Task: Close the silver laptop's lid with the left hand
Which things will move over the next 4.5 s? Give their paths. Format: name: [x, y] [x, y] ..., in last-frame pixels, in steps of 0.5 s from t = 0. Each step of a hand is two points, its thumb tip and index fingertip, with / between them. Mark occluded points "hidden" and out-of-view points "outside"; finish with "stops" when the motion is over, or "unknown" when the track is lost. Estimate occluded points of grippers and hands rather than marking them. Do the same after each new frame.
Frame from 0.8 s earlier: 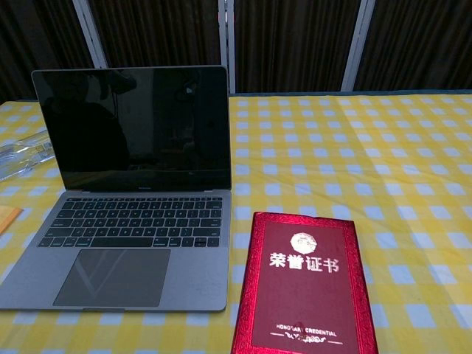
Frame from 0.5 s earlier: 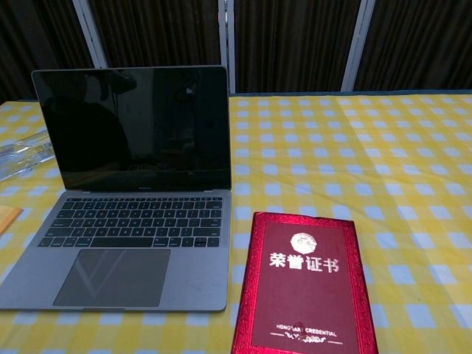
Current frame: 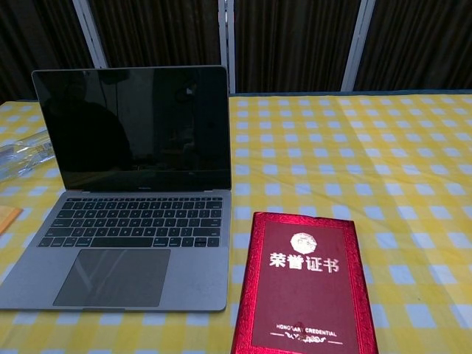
silver laptop: [131, 190] [131, 190] [131, 190] [128, 191] [125, 199] [122, 213] [121, 254] [120, 256] [122, 257] [124, 257]
left robot hand: outside [76, 43]/[113, 51] [81, 50]/[116, 64] [81, 54]/[112, 74] [75, 68]/[106, 91] [70, 99]/[103, 125] [76, 145]/[109, 189] [94, 203]/[124, 243] [102, 209]/[133, 246] [108, 213]/[141, 249]

